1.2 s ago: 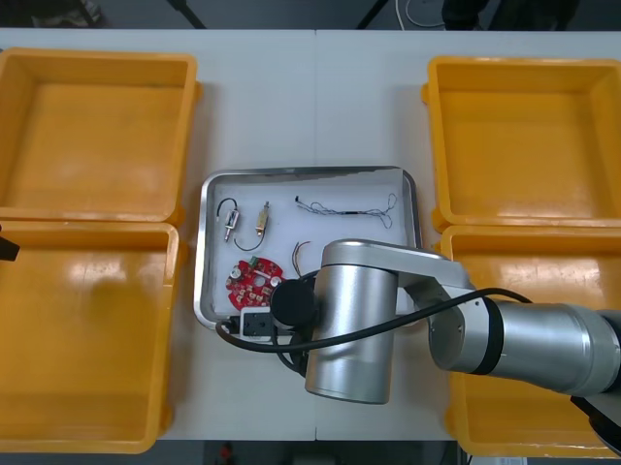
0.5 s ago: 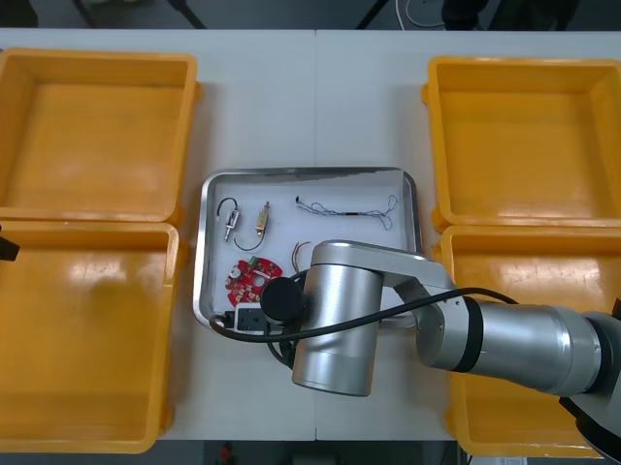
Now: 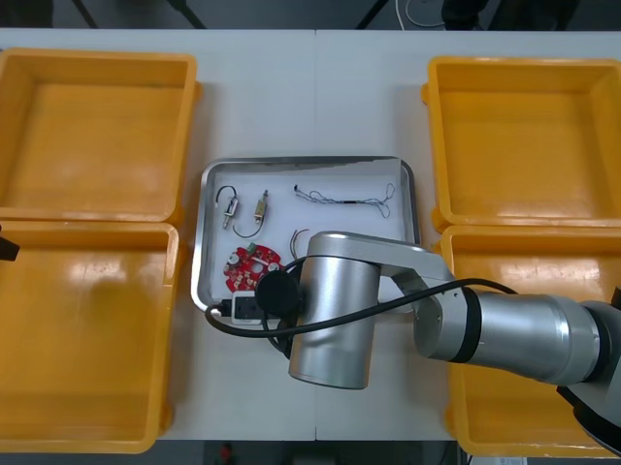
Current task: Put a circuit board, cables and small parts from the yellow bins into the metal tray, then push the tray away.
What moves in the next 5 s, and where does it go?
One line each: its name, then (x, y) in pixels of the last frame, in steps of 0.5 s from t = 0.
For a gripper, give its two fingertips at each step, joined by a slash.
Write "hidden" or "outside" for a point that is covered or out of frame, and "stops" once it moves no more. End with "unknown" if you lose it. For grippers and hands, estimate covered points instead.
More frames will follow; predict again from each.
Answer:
metal tray: (307, 233) (308, 201) (312, 167) (307, 147) (310, 120) (313, 97) (314, 87) stops
red circuit board: (253, 269) (256, 235) (261, 200) (254, 178) (260, 150) (265, 127) (268, 116) (268, 114) (269, 116) hidden (269, 116)
silver part with black wire: (229, 206) (232, 175) (238, 144) (233, 125) (240, 98) (245, 75) (249, 64) stops
brass part with black wire: (256, 213) (260, 183) (264, 152) (259, 132) (265, 105) (271, 82) (274, 71) stops
thin black and white cable: (346, 200) (347, 170) (350, 139) (344, 122) (349, 97) (352, 77) (353, 67) stops
curved multicolored cable: (338, 257) (339, 224) (342, 189) (336, 170) hidden hidden hidden (344, 106) hidden hidden (344, 108)
robot's right gripper: (305, 314)/(305, 304) (308, 278)/(308, 269) (313, 236)/(313, 229) (304, 213)/(304, 206) (308, 179)/(308, 172) (312, 153)/(312, 146) (310, 144)/(311, 138) (311, 151)/(313, 127) (306, 157)/(310, 125) (325, 196)/(342, 165) (375, 218)/(406, 196)

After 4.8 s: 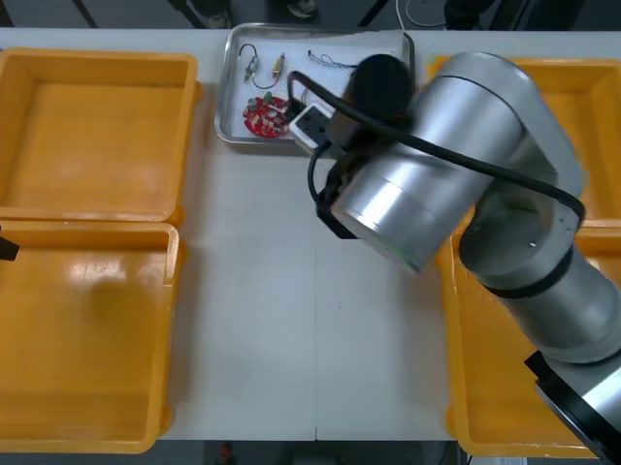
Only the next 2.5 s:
robot's right gripper: (340, 208)/(368, 182) (426, 224)/(461, 215) (540, 238)/(577, 244) (580, 265)/(617, 275) (588, 278)/outside (595, 277)/outside

